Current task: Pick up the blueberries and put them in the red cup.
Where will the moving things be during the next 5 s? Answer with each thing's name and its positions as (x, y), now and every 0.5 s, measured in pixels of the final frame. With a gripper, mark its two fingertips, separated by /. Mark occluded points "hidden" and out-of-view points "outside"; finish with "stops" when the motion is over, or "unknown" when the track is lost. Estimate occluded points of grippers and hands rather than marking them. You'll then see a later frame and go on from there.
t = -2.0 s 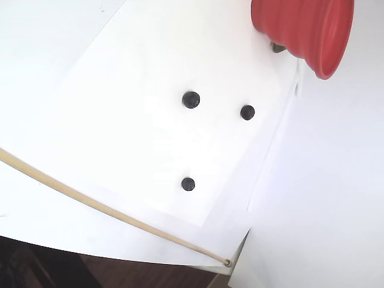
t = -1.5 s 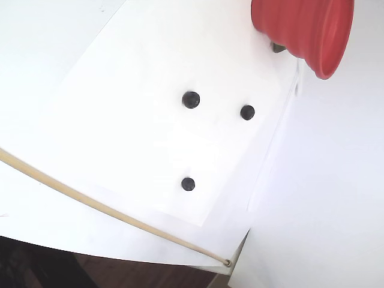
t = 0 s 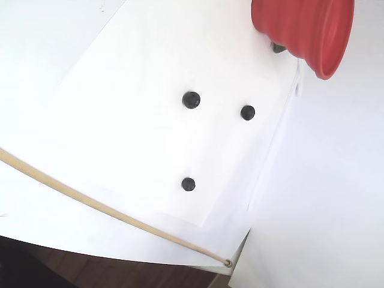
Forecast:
black gripper with pink fingertips: outside outside outside outside (330, 262)/(322, 278) (307, 230)/(301, 252) (287, 205)/(285, 230) (264, 185)/(267, 211) (238, 164)/(247, 192) (219, 146)/(231, 173) (205, 128)/(217, 154)

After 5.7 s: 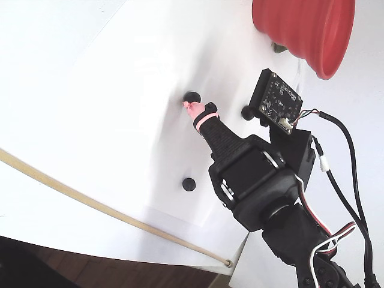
large blueberry: (191, 100) (191, 100) (191, 100) (192, 100) (192, 100) (192, 102) (203, 104) (231, 97) (253, 95) (305, 78) (344, 60)
black gripper with pink fingertips: (186, 104)/(199, 128) (183, 95)/(196, 119) (181, 86)/(194, 110) (180, 82)/(193, 105) (181, 82)/(193, 104) (180, 85)/(192, 105) (190, 86)/(202, 106) (219, 77)/(230, 99) (241, 77)/(253, 98) (295, 58)/(305, 81) (335, 41)/(346, 65)

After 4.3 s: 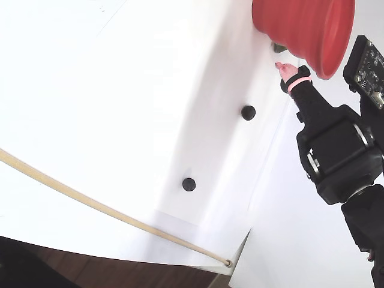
large blueberry: (289, 85) (328, 67) hidden hidden hidden hidden hidden hidden hidden hidden hidden
black gripper with pink fingertips: (278, 65)/(289, 88) (319, 48)/(329, 71) (338, 41)/(348, 66) (344, 40)/(352, 68) (348, 41)/(355, 71) (350, 50)/(356, 80) (350, 74)/(354, 103) (345, 101)/(347, 129) (331, 122)/(332, 149) (311, 141)/(312, 168) (289, 160)/(291, 187)

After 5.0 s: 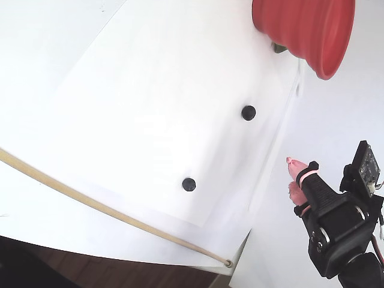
black gripper with pink fingertips: (289, 160)/(291, 187) (286, 162)/(287, 190) (264, 172)/(267, 199) (235, 181)/(239, 206) (213, 185)/(220, 210) (201, 185)/(208, 211) (198, 176)/(205, 203) (191, 172)/(199, 198) (189, 171)/(196, 197) (186, 170)/(193, 196) (183, 169)/(190, 194)

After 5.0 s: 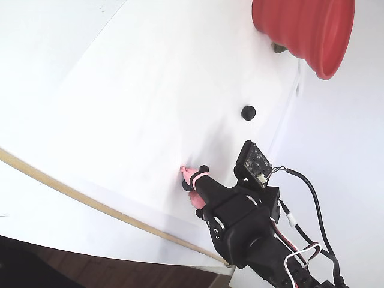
small blueberry: (188, 184) (188, 185) (188, 187) (187, 190) (200, 181) (213, 172) (226, 164) (256, 141) (285, 118) (317, 96) (350, 78)
black gripper with pink fingertips: (183, 169)/(190, 194) (182, 172)/(189, 196) (181, 175)/(187, 197) (180, 178)/(186, 199) (191, 168)/(199, 188) (202, 157)/(212, 178) (212, 147)/(224, 168) (242, 123)/(254, 145) (271, 99)/(284, 122) (305, 76)/(317, 100) (338, 58)/(349, 82)

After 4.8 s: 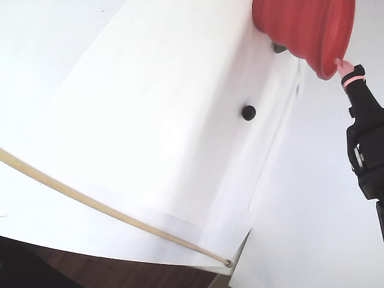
small blueberry: (349, 82) (352, 72) (346, 69) hidden hidden hidden hidden hidden hidden hidden hidden
black gripper with pink fingertips: (337, 61)/(348, 85) (340, 52)/(350, 76) (334, 49)/(344, 75) (334, 62)/(342, 89) (335, 77)/(340, 106) (340, 97)/(342, 124) (332, 112)/(333, 139) (316, 122)/(318, 148) (293, 123)/(295, 150) (279, 122)/(282, 149) (270, 115)/(273, 143)

